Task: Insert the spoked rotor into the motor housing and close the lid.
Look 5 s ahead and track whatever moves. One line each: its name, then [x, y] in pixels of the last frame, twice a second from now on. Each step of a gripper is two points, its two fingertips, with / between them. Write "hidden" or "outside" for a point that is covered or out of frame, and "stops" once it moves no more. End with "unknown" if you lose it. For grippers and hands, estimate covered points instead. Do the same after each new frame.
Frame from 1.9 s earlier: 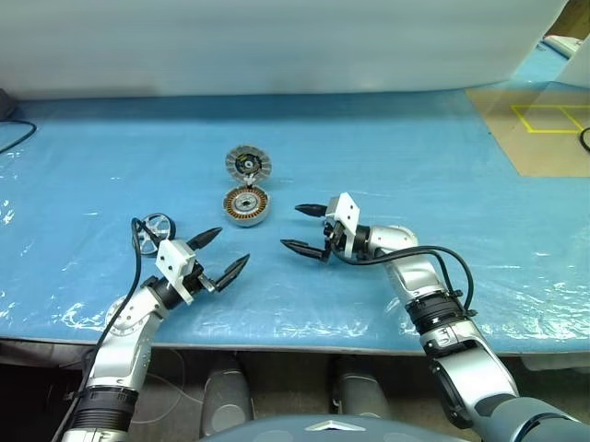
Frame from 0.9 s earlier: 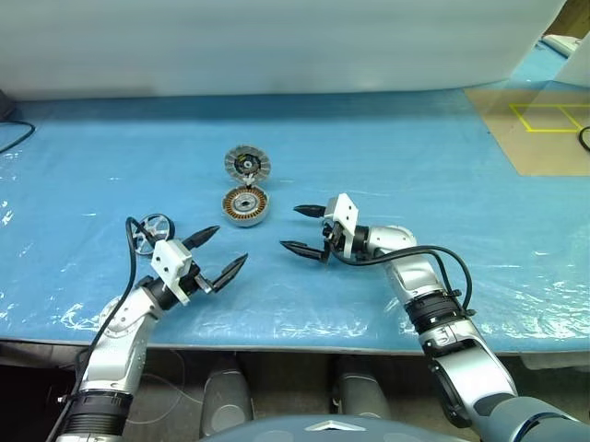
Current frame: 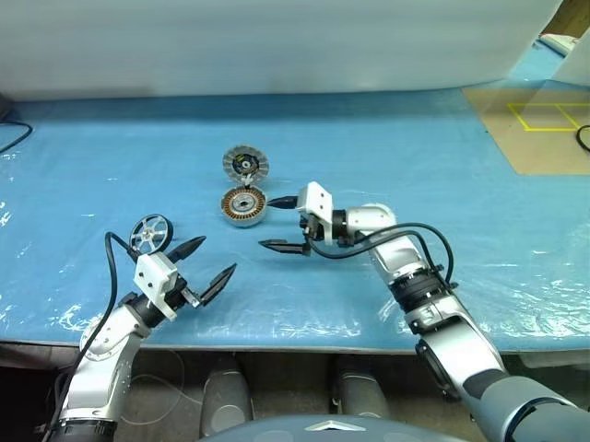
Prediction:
motor housing with copper coils: [245, 205] [245, 205] [240, 205] [240, 205] [240, 213] [240, 222] [244, 235] [248, 241] stops
round finned motor lid: [245, 164] [245, 164] [241, 163] [241, 163] [239, 170] [238, 178] [239, 192] [243, 198] [239, 198] stops
left gripper: [206, 237]/[237, 263] [204, 240]/[235, 264] [203, 245]/[235, 267] [204, 248]/[236, 270] [204, 246]/[236, 269] [204, 245]/[237, 268] [203, 246]/[236, 270] [195, 256]/[229, 280] [199, 248]/[233, 273] [208, 243]/[240, 270] [213, 242]/[243, 270]
right gripper: [266, 203]/[258, 242] [247, 192]/[245, 228] [242, 207]/[246, 237] [237, 210]/[242, 239] [240, 216]/[244, 240] [244, 223]/[247, 242] [251, 235]/[255, 251] [254, 241]/[260, 258] [244, 224]/[256, 258] [264, 196]/[262, 227] [310, 199]/[298, 223]

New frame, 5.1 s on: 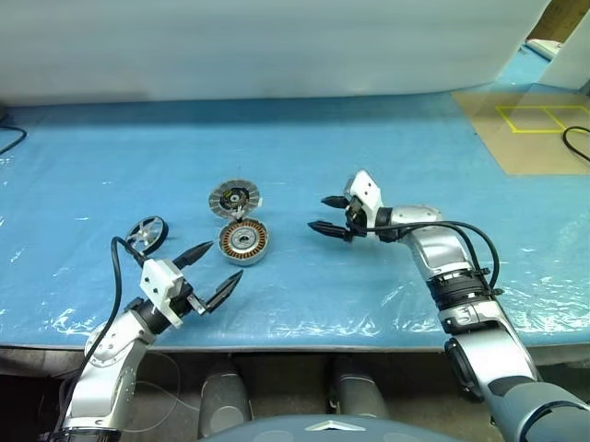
small dark ring washer: [321, 224] [321, 224] [321, 224] [321, 224] [321, 224] [321, 224] [322, 225] [303, 217] stops
right gripper: [321, 201]/[307, 224] [330, 213]/[316, 234] [329, 213]/[315, 235] [327, 213]/[314, 234] [324, 214]/[312, 233] [323, 216]/[314, 232] [325, 221]/[320, 230] [319, 221]/[314, 229] [307, 213]/[299, 224] [304, 210]/[296, 222] [301, 211]/[294, 223]

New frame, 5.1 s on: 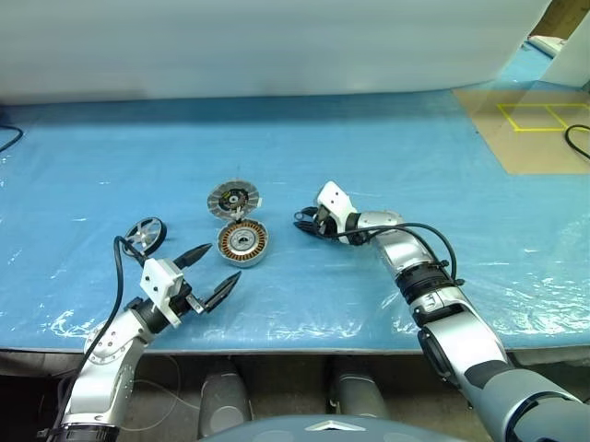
small dark ring washer: [300, 215] [293, 210] [279, 208] [255, 226] [242, 234] [242, 236] stops
right gripper: [301, 212]/[293, 223] [295, 206]/[290, 214] [280, 203]/[275, 213] [256, 219]/[253, 231] [244, 226]/[240, 238] [243, 229]/[239, 240] stops

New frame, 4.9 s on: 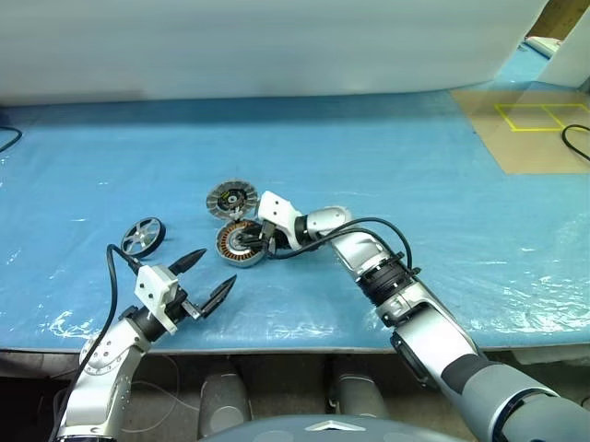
right gripper: [242, 232]/[239, 243] [242, 231]/[239, 242] [242, 231]/[239, 242] [243, 230]/[239, 244] [244, 227]/[240, 246] [241, 229]/[236, 239] [236, 226]/[233, 230] [232, 219]/[230, 223] [235, 226]/[233, 230] [237, 231]/[235, 235] [239, 237]/[237, 240]

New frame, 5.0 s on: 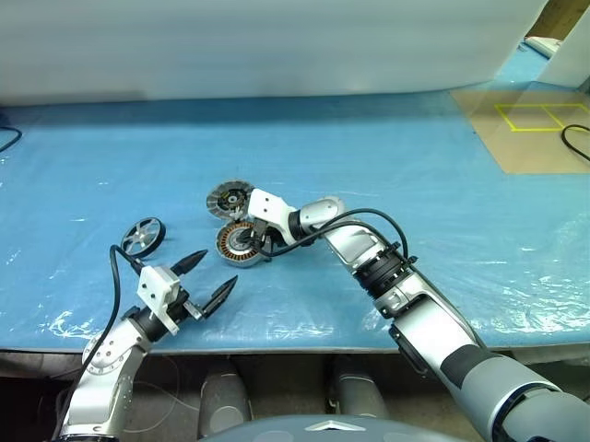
left gripper: [208, 250]/[238, 275] [208, 251]/[238, 277] [208, 251]/[238, 277] [200, 252]/[231, 274] [181, 255]/[214, 269] [161, 258]/[196, 264] [130, 223]/[166, 237] [113, 201]/[143, 227] [127, 201]/[137, 236] [133, 202]/[136, 239] [140, 209]/[138, 247]
right gripper: [239, 237]/[237, 240] [236, 235]/[235, 239] [233, 233]/[232, 237] [240, 229]/[238, 233] [247, 229]/[246, 234] [254, 229]/[254, 234] [255, 232]/[254, 236] [256, 234]/[255, 238] [252, 236]/[252, 240] [247, 240]/[246, 244] [250, 242]/[249, 246]

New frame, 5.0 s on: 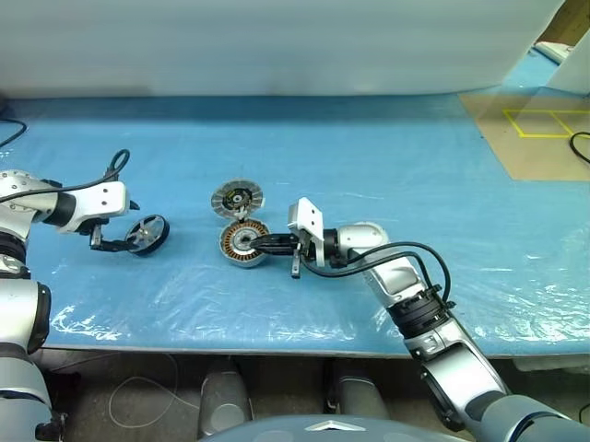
spoked rotor: [147, 235] [147, 235] [147, 235] [147, 235] [147, 236] [145, 237] [145, 235] [149, 222] [167, 218] [185, 213] [195, 228]
left gripper: [140, 209]/[138, 247] [144, 207]/[142, 242] [144, 213]/[144, 239] [144, 223]/[140, 248] [146, 225]/[141, 247] [148, 227]/[143, 246] [149, 226]/[145, 242] [149, 213]/[149, 229] [167, 208]/[165, 225] [185, 203]/[181, 220] [195, 217]/[188, 234]
right gripper: [250, 242]/[249, 246] [250, 242]/[249, 246] [250, 243]/[249, 247] [247, 244]/[246, 248] [247, 244]/[246, 248] [248, 244]/[247, 248] [247, 244]/[246, 248] [243, 245]/[242, 248] [251, 242]/[250, 245] [259, 240]/[259, 243] [268, 237]/[267, 240]

